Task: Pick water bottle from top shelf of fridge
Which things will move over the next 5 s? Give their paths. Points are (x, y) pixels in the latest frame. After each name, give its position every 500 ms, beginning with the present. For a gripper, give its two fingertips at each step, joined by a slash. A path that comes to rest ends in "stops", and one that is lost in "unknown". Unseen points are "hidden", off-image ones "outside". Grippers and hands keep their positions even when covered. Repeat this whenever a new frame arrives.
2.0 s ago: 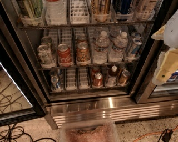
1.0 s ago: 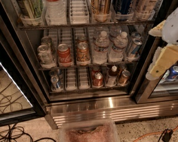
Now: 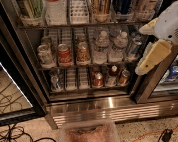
robot gripper with yellow fingers: (138, 72)/(140, 30) (123, 61)/(128, 24) (105, 48)/(116, 16) (94, 34)/(107, 5) (86, 34)/(98, 3) (81, 39)/(91, 5) (76, 38)/(87, 7) (74, 29)/(87, 1) (70, 28)/(86, 2) (63, 25)/(81, 2) (52, 18)/(71, 0)

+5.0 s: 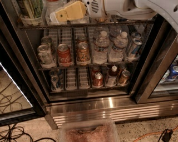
robot gripper with yellow fingers: (52, 18)/(71, 0) (45, 19)/(65, 0) (42, 20)/(62, 0) (39, 17)/(57, 0) (41, 12)/(51, 1) (41, 14)/(52, 1) (38, 17)/(55, 0) (39, 14)/(54, 0) (43, 12)/(51, 1) stops

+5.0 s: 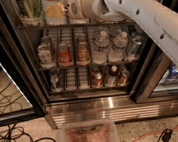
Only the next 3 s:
clear water bottle with red and blue label: (52, 4) (52, 1) hidden hidden hidden (69, 13) (70, 19)
clear water bottle with red-edged label: hidden hidden (57, 1) (56, 3) (54, 5) stops
robot gripper with yellow fingers: (44, 11)/(50, 1) (45, 7)/(51, 0) outside outside outside (64, 27)/(69, 15) (66, 33)/(70, 20)

